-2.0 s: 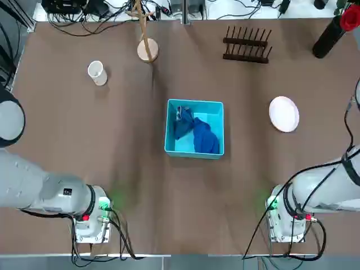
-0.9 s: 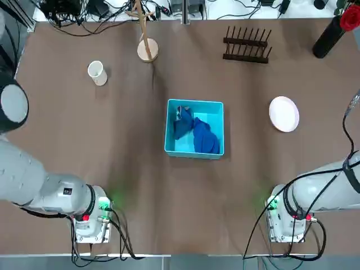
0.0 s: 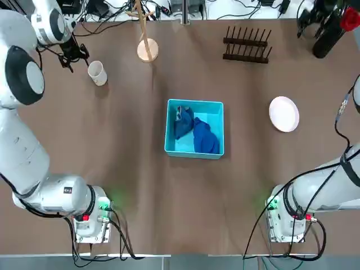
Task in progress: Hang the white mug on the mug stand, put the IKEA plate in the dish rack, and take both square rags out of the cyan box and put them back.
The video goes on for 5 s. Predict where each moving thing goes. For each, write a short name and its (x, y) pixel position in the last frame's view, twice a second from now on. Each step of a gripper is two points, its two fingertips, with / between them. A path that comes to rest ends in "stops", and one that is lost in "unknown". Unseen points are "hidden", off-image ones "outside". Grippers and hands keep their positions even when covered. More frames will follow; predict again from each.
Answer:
white mug: (98, 73) (98, 73) (98, 72) (100, 63) (105, 47) (113, 35) (120, 24) (127, 25) (133, 29) stops
pale pink plate: (284, 114) (284, 114) (284, 114) (285, 113) (286, 101) (289, 75) (292, 48) (282, 44) (284, 34) (281, 30) (278, 25)
left gripper: (73, 72)/(88, 66) (77, 79)/(93, 72) (85, 76)/(94, 72) (91, 62)/(94, 60) (96, 43)/(99, 42) (105, 31)/(107, 29) (113, 19)/(116, 16) (121, 18)/(124, 16) (128, 22)/(131, 20) (116, 22)/(124, 21) (104, 21)/(116, 23)
right gripper: (298, 37)/(316, 38) (294, 75)/(309, 75) (288, 97)/(297, 96) (286, 102)/(288, 104) (290, 90)/(292, 91) (298, 62)/(301, 64) (307, 34)/(309, 37) (291, 29)/(294, 30) (292, 22)/(295, 24) (288, 19)/(291, 20) (285, 15)/(288, 17)

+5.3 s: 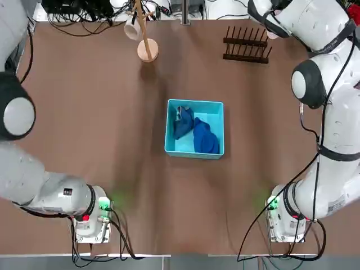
pale pink plate: (277, 22) hidden hidden hidden hidden (275, 32) hidden hidden hidden hidden (273, 42)
dark blue rag: (183, 122) (183, 122) (183, 122) (183, 122) (183, 122) (183, 123) (180, 112) (175, 98) (146, 68) (117, 55) (107, 60)
left gripper: (97, 21)/(111, 24) (124, 53)/(139, 55) (151, 85)/(166, 86) (178, 117)/(193, 117) (181, 117)/(191, 117) (184, 117)/(189, 117) (183, 106)/(186, 106) (179, 92)/(183, 92) (152, 62)/(155, 62) (123, 51)/(127, 49) (112, 56)/(116, 55)
right gripper: (283, 13)/(286, 15) (282, 15)/(284, 16) (280, 16)/(283, 17) (279, 17)/(282, 19) (278, 19)/(281, 20) (276, 20)/(279, 22) (276, 20)/(279, 22) (275, 20)/(278, 21) (274, 21)/(277, 23) (274, 25)/(277, 26) (274, 28)/(277, 29)

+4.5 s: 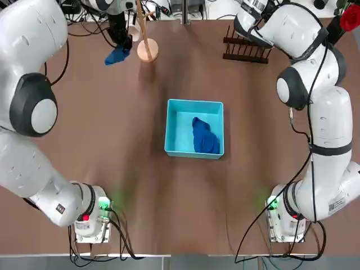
dark blue rag: (117, 55) (107, 60) (107, 59) (107, 58) (107, 57) (107, 56) (107, 56) (106, 59) (102, 79) (97, 99) (78, 107)
left gripper: (123, 51)/(127, 49) (112, 56)/(116, 55) (113, 55)/(116, 54) (113, 54)/(116, 53) (113, 54)/(116, 52) (113, 53)/(116, 52) (113, 52)/(116, 51) (112, 55)/(116, 54) (107, 75)/(111, 74) (102, 96)/(106, 94) (84, 104)/(87, 102)
right gripper: (274, 25)/(277, 26) (274, 28)/(277, 29) (274, 26)/(277, 28) (274, 24)/(277, 26) (274, 23)/(277, 25) (273, 23)/(276, 25) (272, 25)/(275, 27) (269, 25)/(275, 27) (265, 19)/(277, 23) outside outside

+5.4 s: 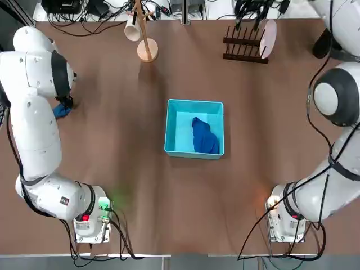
dark blue rag: (61, 110) (85, 102) (113, 99) (121, 101) (94, 105) (70, 103) (72, 88) (96, 73) (129, 83) (161, 100) (172, 113)
bright blue rag: (205, 137) (205, 137) (205, 137) (205, 137) (205, 137) (213, 122) (232, 84) (244, 89) (259, 94) (282, 96) (276, 96)
left gripper: (67, 107)/(70, 106) (90, 98)/(93, 97) (117, 94)/(120, 93) (124, 96)/(127, 94) (97, 100)/(101, 99) (75, 98)/(78, 97) (77, 83)/(80, 82) (102, 68)/(106, 67) (136, 77)/(139, 76) (168, 93)/(171, 92) (171, 102)/(180, 102)
right gripper: (237, 30)/(255, 31) (217, 73)/(234, 73) (200, 109)/(218, 109) (194, 125)/(210, 127) (195, 127)/(204, 129) (208, 108)/(211, 109) (237, 63)/(241, 64) (248, 69)/(252, 69) (264, 77)/(267, 78) (289, 80)/(292, 82) (276, 82)/(279, 83)

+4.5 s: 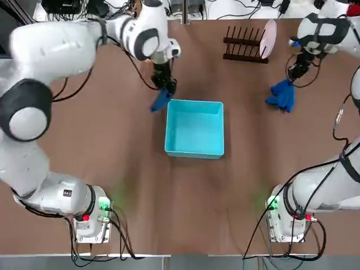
dark blue rag: (161, 100) (172, 113) (181, 123) stops
bright blue rag: (282, 96) (276, 96) (268, 97) (264, 96) (270, 84) (266, 70) (239, 80) (222, 100) (212, 116) (208, 133) (208, 133)
left gripper: (168, 93)/(171, 92) (171, 102)/(180, 102) (173, 107)/(187, 109) (147, 72)/(163, 74) (104, 36)/(121, 37) (61, 17)/(78, 17) (48, 13)/(67, 13) outside outside outside outside
right gripper: (289, 80)/(292, 82) (276, 82)/(279, 83) (262, 84)/(265, 85) (266, 82)/(269, 83) (278, 68)/(281, 69) (273, 49)/(277, 50) (244, 59)/(248, 60) (226, 80)/(229, 80) (215, 96)/(219, 96) (208, 111)/(215, 112) (242, 74)/(255, 74)

